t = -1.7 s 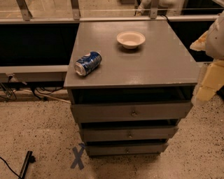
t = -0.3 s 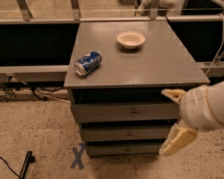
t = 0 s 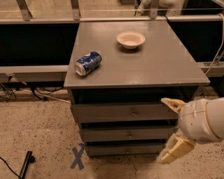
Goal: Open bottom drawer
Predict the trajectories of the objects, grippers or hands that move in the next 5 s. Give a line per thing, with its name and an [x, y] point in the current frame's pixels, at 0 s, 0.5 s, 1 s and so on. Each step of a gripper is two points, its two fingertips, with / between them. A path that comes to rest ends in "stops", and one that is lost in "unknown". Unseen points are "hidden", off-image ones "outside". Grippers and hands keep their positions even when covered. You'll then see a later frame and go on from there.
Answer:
robot gripper with yellow fingers: [161, 100]/[159, 162] [166, 109]/[161, 166] [170, 123]/[162, 173] [170, 121]/[162, 171] [172, 125]/[170, 172] [174, 130]/[179, 175] [171, 133]/[180, 177] [164, 140]/[177, 178] [159, 149]/[172, 178] [157, 154]/[165, 178] [152, 152]/[158, 178]

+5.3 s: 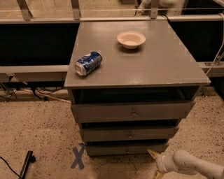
gray drawer with knob: [127, 148] [127, 148] [127, 148] [127, 148] [127, 148] [127, 148] [127, 148] [127, 150] [127, 155] [127, 158] [127, 159]
robot gripper with yellow fingers: [148, 150]/[154, 178] [146, 144]/[150, 173] [145, 141]/[148, 170] [146, 140]/[147, 168] [144, 139]/[144, 166] [143, 140]/[143, 162] [142, 140]/[141, 156] [142, 144]/[141, 156] [143, 155]/[144, 167] [146, 153]/[149, 176] [147, 152]/[151, 178]

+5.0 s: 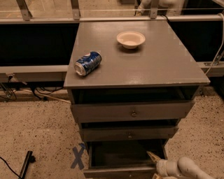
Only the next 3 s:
gray drawer with knob: [127, 159] [127, 159] [127, 159] [128, 161] [128, 164] stops
robot gripper with yellow fingers: [147, 152]/[151, 178] [147, 154]/[149, 178] [147, 163]/[147, 178] [146, 168]/[148, 177] [148, 177]/[150, 178] [151, 177]/[153, 178] [155, 177]/[157, 178]

